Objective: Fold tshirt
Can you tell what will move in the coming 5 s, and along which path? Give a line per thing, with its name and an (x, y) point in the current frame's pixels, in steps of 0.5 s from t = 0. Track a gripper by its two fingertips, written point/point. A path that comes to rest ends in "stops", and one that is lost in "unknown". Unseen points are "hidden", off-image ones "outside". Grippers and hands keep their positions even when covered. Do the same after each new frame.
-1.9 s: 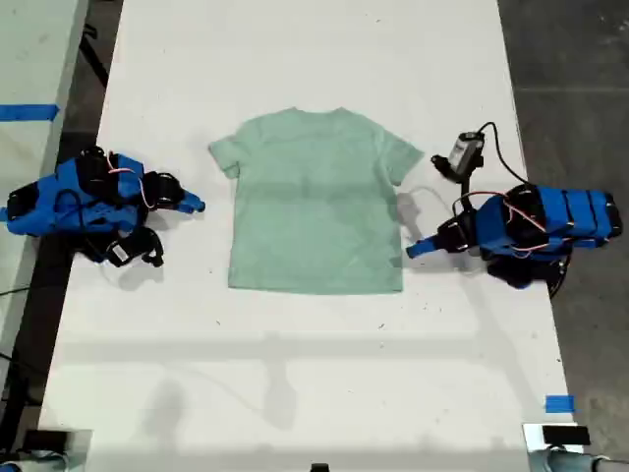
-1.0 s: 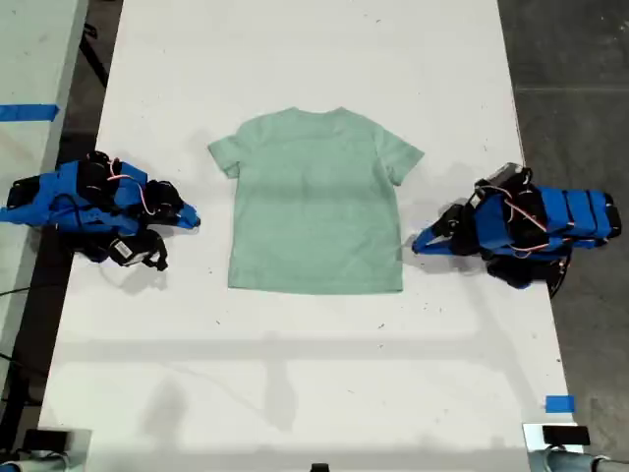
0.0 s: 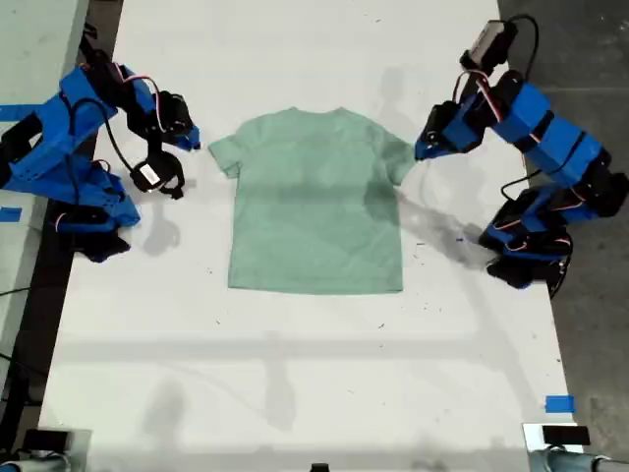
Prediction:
mint green t-shirt: (316, 200) (316, 200) (316, 200) (316, 200) (329, 200) (318, 201) (316, 201) (316, 201) (316, 201) (316, 201) (300, 192)
left gripper: (199, 146)/(192, 149) (200, 122)/(192, 126) (202, 125)/(194, 129) (205, 131)/(197, 135) (205, 137)/(197, 140) (207, 141)/(199, 144) (210, 142)/(200, 145) (239, 132)/(206, 140) (264, 127)/(214, 138) (263, 141)/(231, 149) (242, 126)/(230, 135)
right gripper: (417, 155)/(420, 158) (422, 126)/(433, 128) (397, 137)/(435, 145) (397, 155)/(422, 157) (420, 152)/(424, 153) (358, 133)/(362, 135) (303, 153)/(333, 159) (341, 151)/(377, 158) (372, 150)/(412, 158) (376, 158)/(415, 166) (384, 164)/(422, 172)

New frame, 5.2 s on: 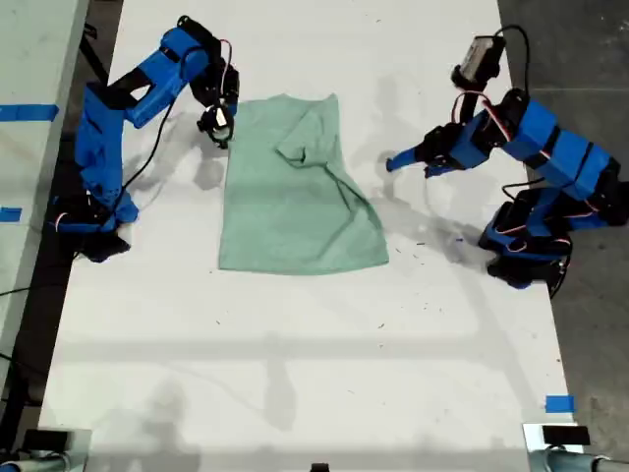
mint green t-shirt: (294, 189) (297, 190) (300, 192) (300, 192) (300, 192) (300, 192) (303, 192) (313, 198) (303, 195) stops
left gripper: (233, 120)/(229, 129) (283, 138)/(277, 140) (284, 146)/(259, 144) (244, 164)/(215, 160) (212, 202)/(194, 199) (216, 203)/(195, 199) (214, 204)/(195, 201) (212, 204)/(195, 201) (215, 204)/(198, 201) (216, 207)/(198, 204) (249, 209)/(213, 205)
right gripper: (387, 166)/(426, 175) (390, 168)/(428, 177) (390, 174)/(429, 183) (399, 187)/(426, 191) (405, 204)/(420, 203) (375, 229)/(403, 224) (374, 237)/(378, 236) (374, 238)/(379, 238) (328, 237)/(333, 237) (318, 217)/(350, 219) (358, 210)/(396, 212)

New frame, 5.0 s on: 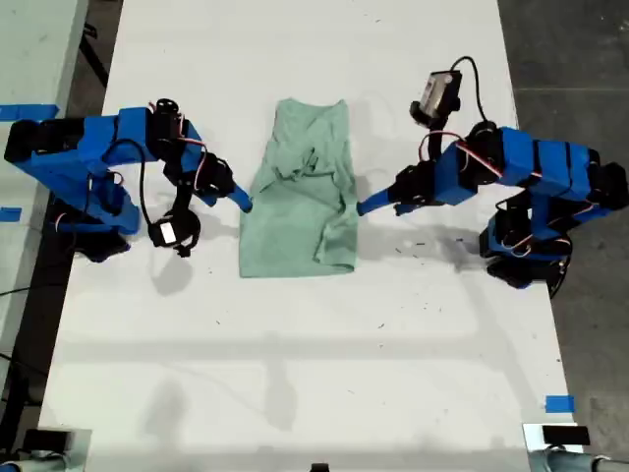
mint green t-shirt: (302, 194) (302, 194) (293, 195) (284, 195) stops
left gripper: (249, 209)/(213, 205) (261, 224)/(220, 218) (244, 228)/(221, 225) (240, 221)/(234, 221) (284, 215)/(278, 215) (301, 227)/(289, 226) (260, 216)/(222, 212) (221, 229)/(179, 229) (221, 236)/(179, 234) (239, 240)/(195, 235) (257, 245)/(211, 235)
right gripper: (358, 210)/(396, 212) (362, 212)/(399, 214) (366, 213)/(402, 216) (371, 214)/(405, 218) (371, 215)/(405, 219) (374, 217)/(407, 221) (389, 218)/(421, 223) (404, 225)/(434, 232) (379, 236)/(410, 239) (335, 251)/(366, 249) (291, 266)/(321, 258)

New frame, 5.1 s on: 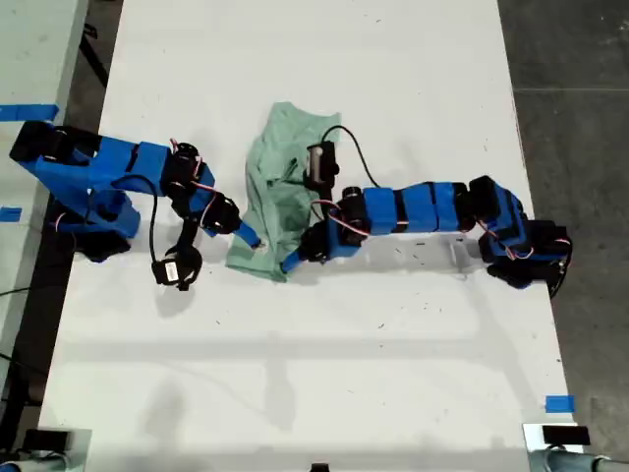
mint green t-shirt: (286, 191) (286, 190) (285, 190) (287, 217) (293, 263) (297, 251) (299, 219) (299, 215) (300, 211) stops
left gripper: (260, 246)/(214, 235) (257, 243)/(224, 239) (248, 245)/(236, 248) (257, 274)/(251, 274) (273, 318)/(267, 318) (278, 287)/(272, 288) (279, 222)/(271, 222) (254, 200)/(239, 201) (229, 179)/(208, 179) (212, 177)/(193, 177) (206, 202)/(200, 205)
right gripper: (282, 269)/(313, 260) (274, 265)/(300, 258) (280, 256)/(294, 253) (305, 282)/(309, 283) (324, 329)/(327, 330) (327, 292)/(331, 294) (331, 218)/(339, 220) (345, 204)/(364, 207) (359, 190)/(389, 194) (376, 196)/(407, 201) (399, 231)/(416, 238)

